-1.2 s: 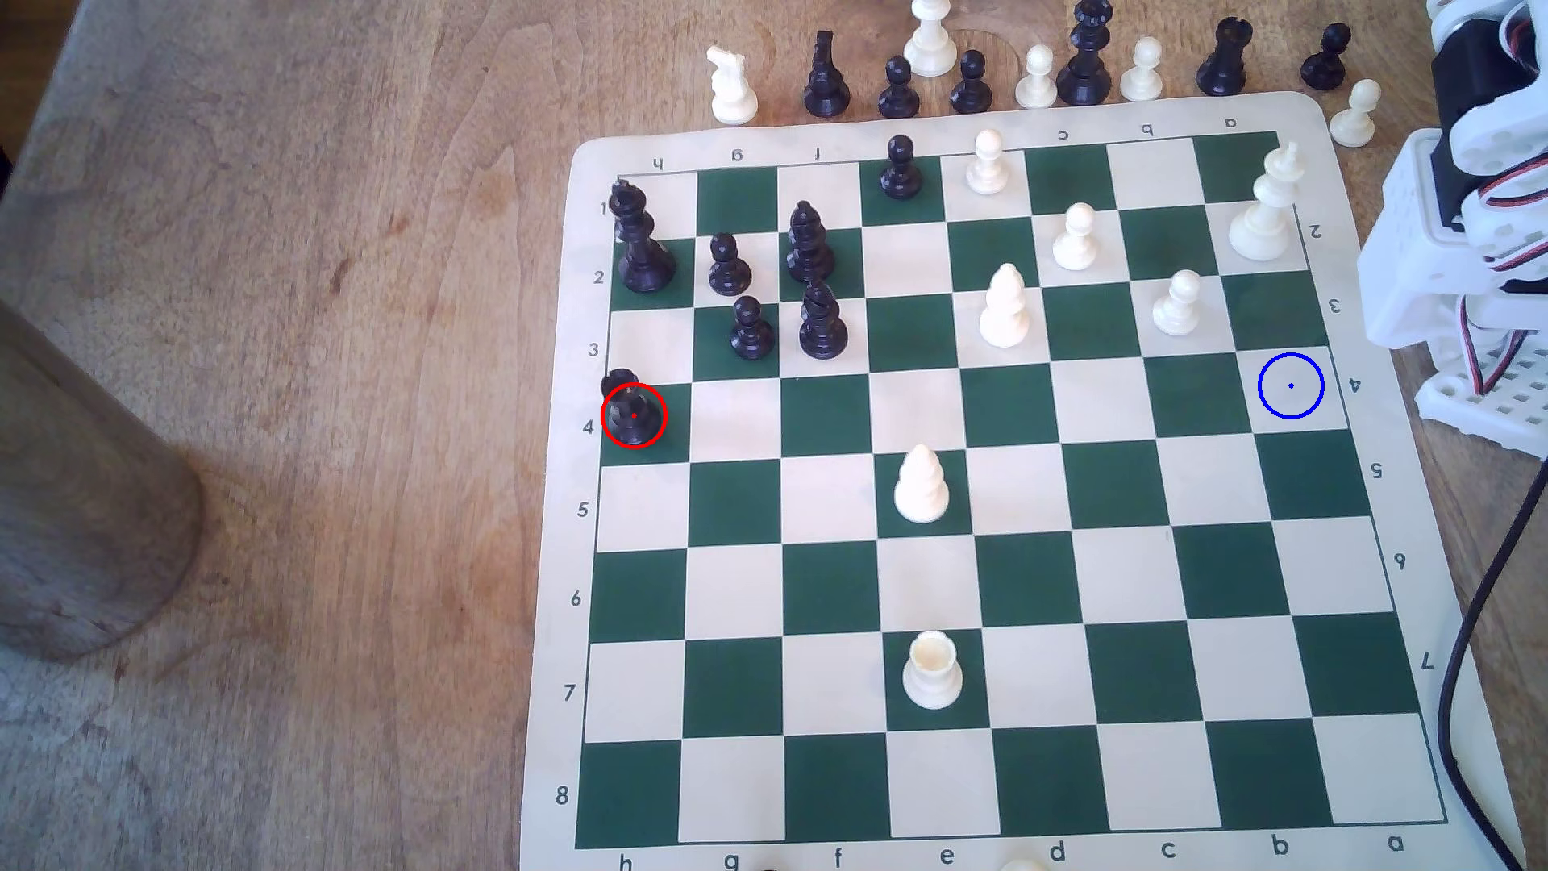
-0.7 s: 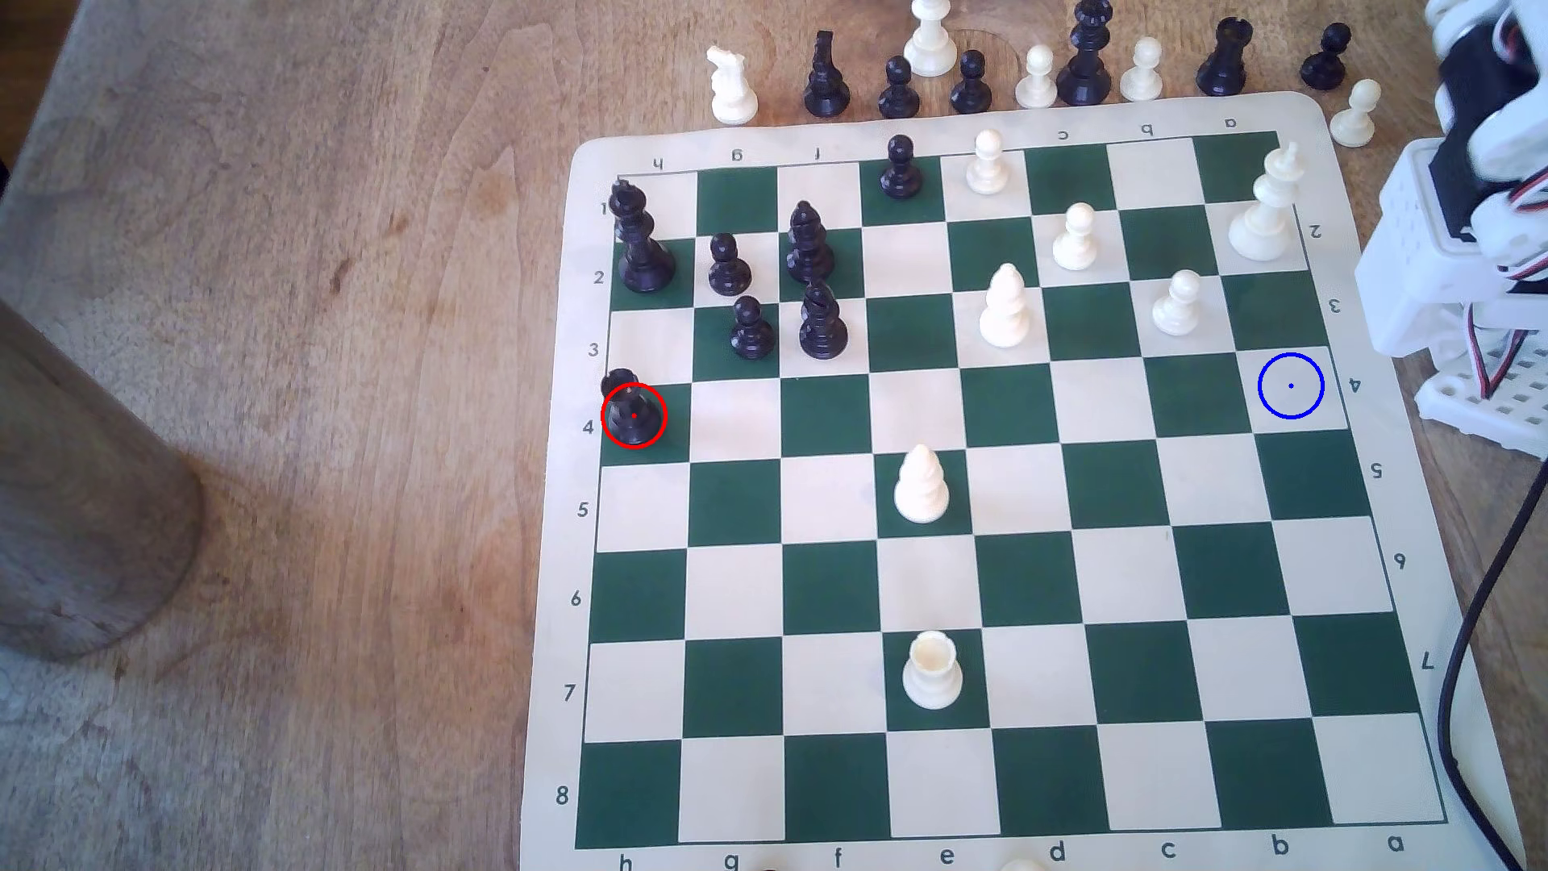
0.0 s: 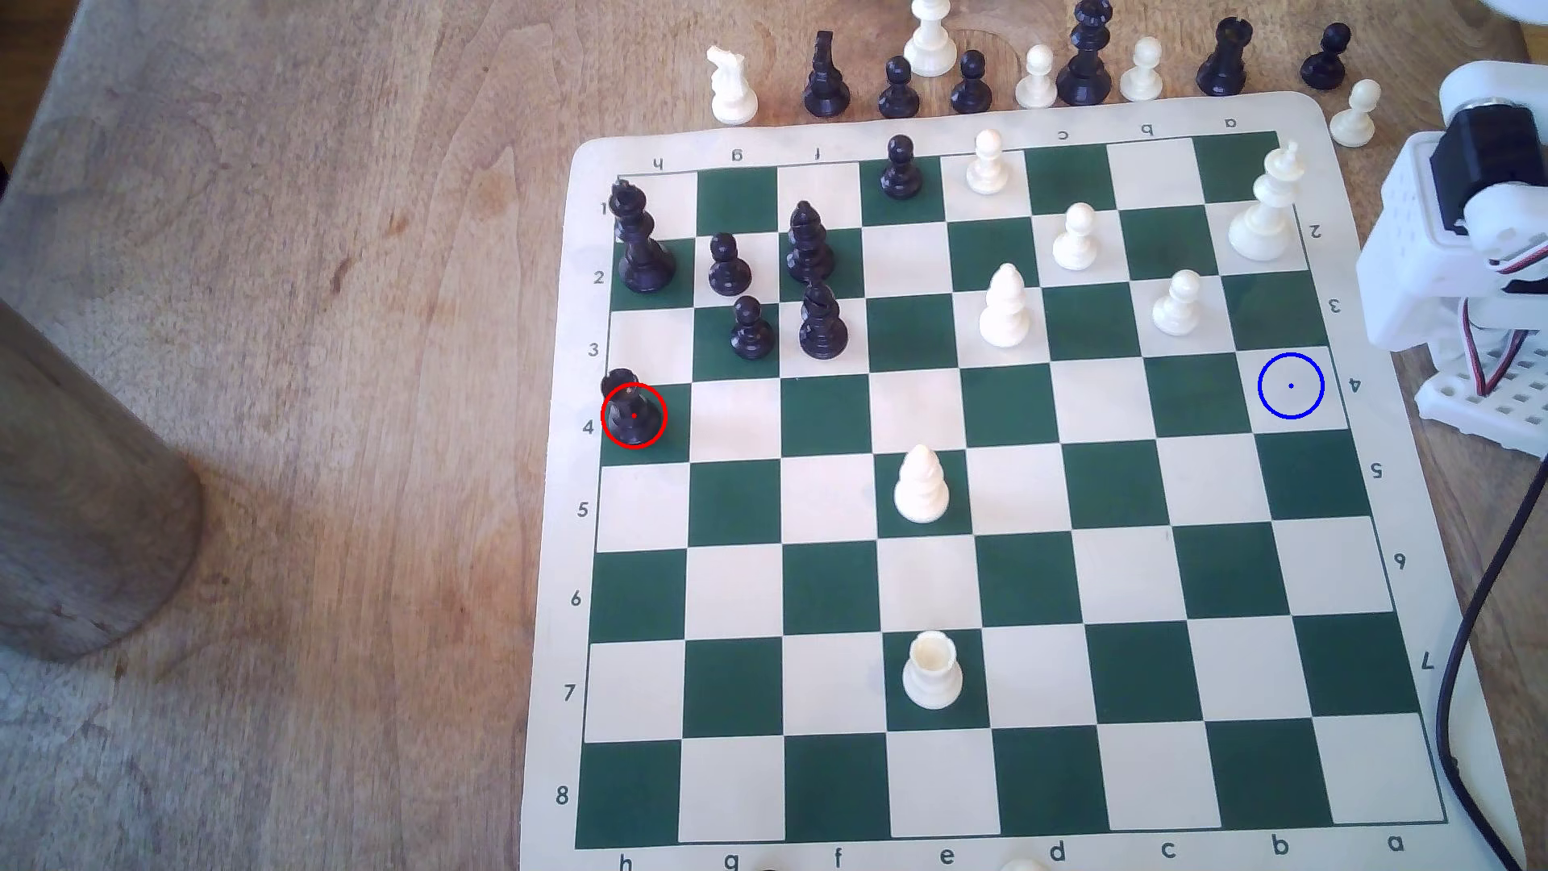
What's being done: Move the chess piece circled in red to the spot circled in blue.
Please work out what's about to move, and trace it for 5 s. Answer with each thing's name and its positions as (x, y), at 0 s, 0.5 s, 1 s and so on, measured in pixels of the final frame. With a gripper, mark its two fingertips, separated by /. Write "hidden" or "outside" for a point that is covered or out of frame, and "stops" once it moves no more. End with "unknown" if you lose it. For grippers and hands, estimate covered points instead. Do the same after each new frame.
gripper: outside (815, 102)/(816, 103) (793, 240)/(794, 252) (721, 292)/(720, 328) (677, 318)/(676, 356) (660, 359)/(660, 404) (653, 367)/(652, 411) (631, 361)/(628, 406) (615, 372)/(613, 418) (609, 387)/(608, 422) (597, 381)/(596, 395)

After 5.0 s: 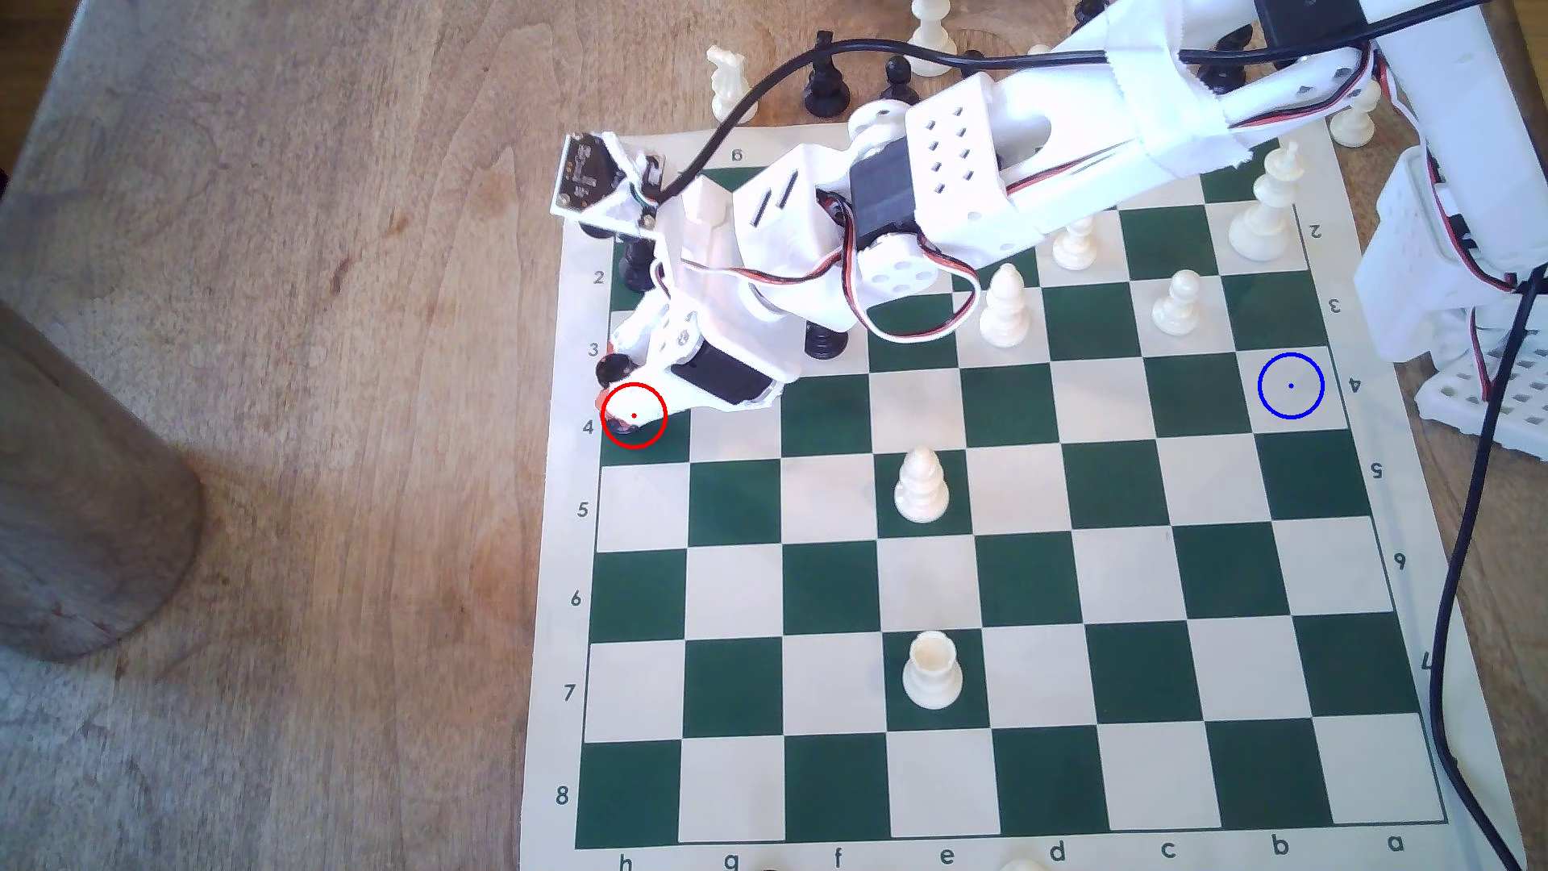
black chess piece: (624, 399) (712, 266) (831, 200) (998, 234) (1149, 267) (1212, 298) (1234, 333) (1249, 352) (1263, 366) (1268, 369) (1280, 375)
gripper: (597, 381)/(596, 395) (600, 266)/(598, 280) (823, 159)/(821, 172) (997, 212)/(998, 226) (1136, 251)/(1138, 265) (1191, 295)/(1196, 309) (1227, 329)/(1231, 342) (1244, 355)/(1249, 368) (1263, 359)/(1269, 372) (1262, 361)/(1269, 376) (1260, 356)/(1287, 415)

